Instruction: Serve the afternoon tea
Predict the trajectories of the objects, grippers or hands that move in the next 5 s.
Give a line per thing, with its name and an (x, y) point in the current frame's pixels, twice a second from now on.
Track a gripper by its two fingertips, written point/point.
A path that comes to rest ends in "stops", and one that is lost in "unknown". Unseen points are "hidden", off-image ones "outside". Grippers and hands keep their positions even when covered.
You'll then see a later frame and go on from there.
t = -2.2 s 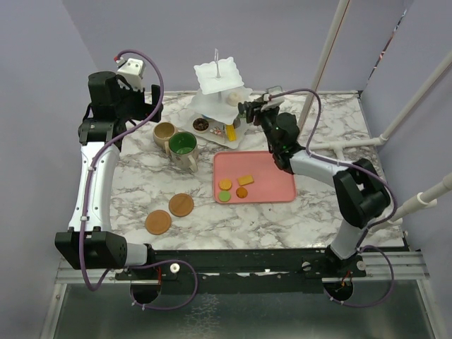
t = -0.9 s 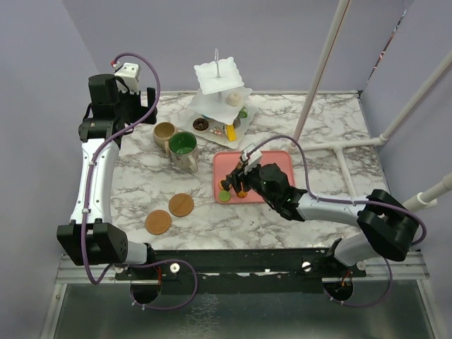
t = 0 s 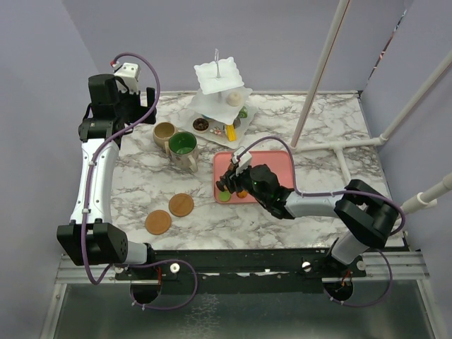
round yellow biscuit: (225, 184) (225, 147) (223, 115) hidden hidden (227, 110) stops
black-tipped tongs: (232, 175) (234, 139) (233, 107) (229, 102) (229, 103) (236, 102) (242, 119) (246, 150) (247, 171) stops
robot's right gripper: (221, 176)/(229, 170) (221, 161)/(227, 156) (225, 95)/(232, 91) (219, 104)/(226, 100) (222, 102)/(229, 98) (221, 102)/(233, 96) (228, 126)/(239, 119) (240, 168)/(251, 161) (240, 172)/(253, 164) (239, 173)/(252, 166) (239, 168)/(248, 164)

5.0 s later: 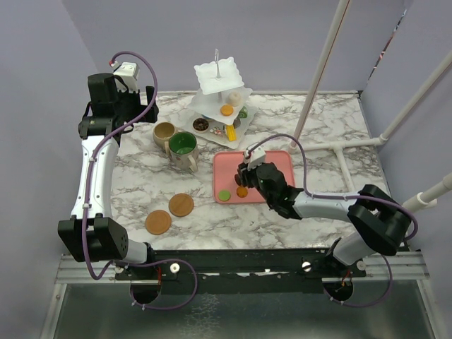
black-tipped tongs: (245, 169) (224, 130) (212, 106) (211, 101) (212, 104) (219, 107) (226, 136) (237, 175) (234, 187) (231, 185) (230, 185)
robot's right gripper: (239, 168)/(248, 164) (219, 119)/(229, 115) (200, 106)/(209, 102) (202, 97)/(211, 93) (202, 100)/(215, 95) (207, 108)/(222, 101) (214, 135)/(227, 125) (228, 186)/(237, 176) (223, 192)/(231, 182) (222, 187)/(231, 176) (221, 188)/(231, 178)

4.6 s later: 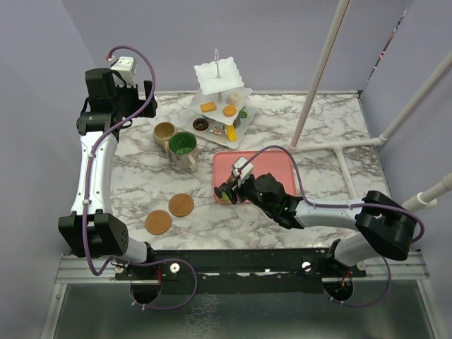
round green cookie: (224, 195) (224, 195) hidden hidden hidden (226, 73) (229, 76) stops
black-tipped tongs: (230, 184) (230, 186) (233, 188) (232, 186) (233, 136) (235, 87) (237, 69) (238, 69) (254, 88) (244, 158) (243, 180)
robot's left gripper: (130, 102)/(157, 104) (130, 102)/(157, 104) (130, 102)/(157, 104) (130, 102)/(157, 104) (130, 103)/(157, 105) (131, 102)/(157, 104) (130, 102)/(156, 104) (130, 102)/(156, 104) (129, 102)/(156, 104) (133, 107)/(158, 109) (134, 112)/(160, 114)
robot's right gripper: (222, 186)/(231, 176) (222, 188)/(231, 178) (225, 189)/(232, 180) (223, 185)/(230, 178) (228, 85)/(238, 80) (225, 61)/(235, 57) (229, 68)/(239, 63) (229, 68)/(244, 61) (240, 89)/(254, 80) (232, 168)/(242, 158) (235, 183)/(245, 174)

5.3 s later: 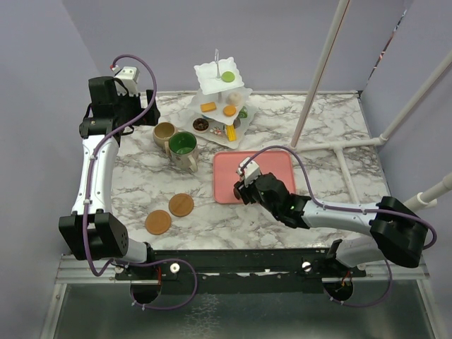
round orange cookie: hidden (228, 196) (230, 196) (233, 196) (233, 196) (233, 196) (232, 196) (232, 195) hidden (201, 108) (202, 97)
black-tipped tongs: (244, 183) (239, 172) (234, 162) (234, 161) (238, 177) (236, 184) (236, 185) (236, 185) (234, 178) (221, 131) (212, 90)
robot's right gripper: (237, 187)/(246, 178) (237, 184)/(244, 177) (214, 133)/(223, 125) (228, 166)/(235, 159) (230, 179)/(237, 172) (226, 187)/(237, 176) (227, 190)/(237, 179) (228, 188)/(237, 180) (230, 186)/(238, 179) (207, 134)/(216, 127) (203, 69)/(213, 64)

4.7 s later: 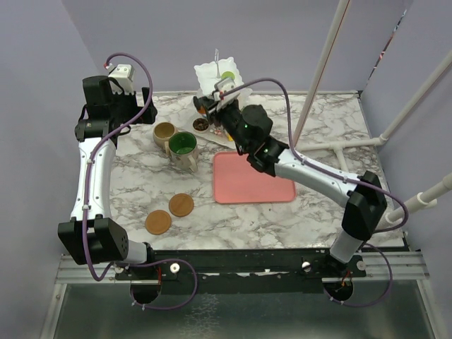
round orange cookie: (201, 108) (202, 89) (204, 81) (206, 80) stops
black-tipped tongs: (213, 102) (211, 81) (220, 78) (235, 86) (251, 94) (251, 147) (250, 164) (247, 175) (241, 177) stops
robot's right gripper: (202, 99)/(212, 92) (201, 71)/(211, 66) (201, 71)/(213, 65) (207, 76)/(221, 69) (235, 95)/(248, 90) (244, 161)/(255, 163) (244, 171)/(256, 174) (242, 173)/(254, 178) (237, 167)/(255, 175) (237, 172)/(246, 163) (229, 177)/(230, 165)

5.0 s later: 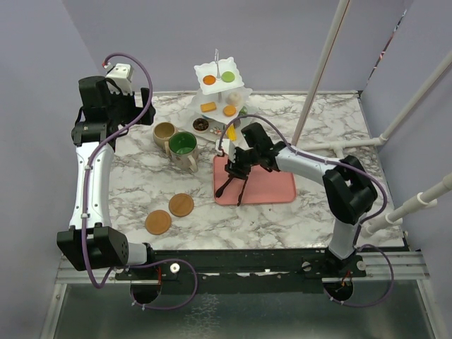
black-tipped tongs: (241, 177) (239, 177) (246, 174) (248, 172) (248, 172) (248, 172) (250, 173) (263, 178) (276, 183) hidden (280, 185)
pink tray: (254, 178) (254, 178) (239, 179) (239, 179) (239, 179) (240, 179) (244, 179) (261, 179) (279, 179) (286, 179) (285, 179)
robot's left gripper: (128, 107)/(155, 110) (127, 105)/(154, 108) (127, 104)/(154, 107) (128, 104)/(154, 107) (128, 105)/(154, 108) (128, 106)/(155, 109) (128, 106)/(155, 109) (129, 106)/(155, 110) (131, 106)/(157, 109) (133, 110)/(158, 113) (133, 115)/(158, 118)
robot's right gripper: (229, 177)/(230, 165) (230, 178)/(230, 172) (241, 167)/(241, 167) (230, 159)/(243, 141) (203, 175)/(223, 162) (197, 175)/(217, 165) (205, 175)/(219, 170) (235, 179)/(240, 178) (261, 180)/(267, 181) (240, 165)/(255, 164) (199, 194)/(213, 181)

